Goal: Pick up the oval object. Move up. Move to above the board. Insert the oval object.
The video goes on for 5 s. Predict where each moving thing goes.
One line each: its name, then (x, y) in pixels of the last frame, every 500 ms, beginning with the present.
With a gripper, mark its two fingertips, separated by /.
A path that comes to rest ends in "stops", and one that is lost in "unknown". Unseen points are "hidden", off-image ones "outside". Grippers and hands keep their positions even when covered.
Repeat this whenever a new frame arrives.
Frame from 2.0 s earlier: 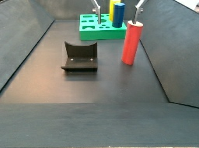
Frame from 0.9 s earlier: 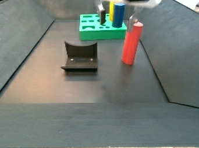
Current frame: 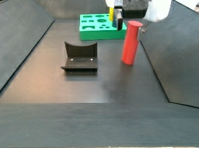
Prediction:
red oval peg: (132, 43) (132, 43) (135, 44) (135, 44) (136, 44) (138, 37) (139, 24) (140, 15) (142, 8) hidden hidden
gripper: (120, 30)/(138, 39) (128, 34)/(144, 43) (131, 36)/(143, 41) (132, 37)/(140, 40) (133, 38)/(142, 41) (135, 30)/(145, 33) (136, 16)/(147, 19) outside outside outside outside

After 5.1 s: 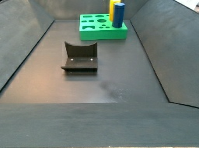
red oval peg: hidden hidden hidden hidden (108, 0) hidden hidden hidden (106, 0) (105, 2) (103, 2)

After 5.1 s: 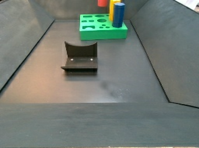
red oval peg: (103, 2) (101, 3) (99, 4) (98, 5) (98, 5) (99, 6) (99, 6) (99, 6) (99, 6) (104, 7) (109, 7)
green board with holes: (103, 27) (103, 27) (103, 27) (103, 27) (103, 27) (103, 27) (103, 27) (103, 27) (103, 27) (105, 27) (109, 27)
blue hexagonal peg: (118, 15) (118, 15) (118, 15) (118, 15) (118, 15) (118, 15) (118, 15) (118, 15) (118, 15) (120, 16) (125, 16)
yellow peg: (114, 10) (114, 10) (114, 10) (114, 10) (114, 10) (114, 10) (114, 10) (114, 10) (114, 10) (117, 10) (123, 10)
gripper: outside outside outside outside outside outside outside outside outside (100, 0)/(107, 0) outside/(113, 0)

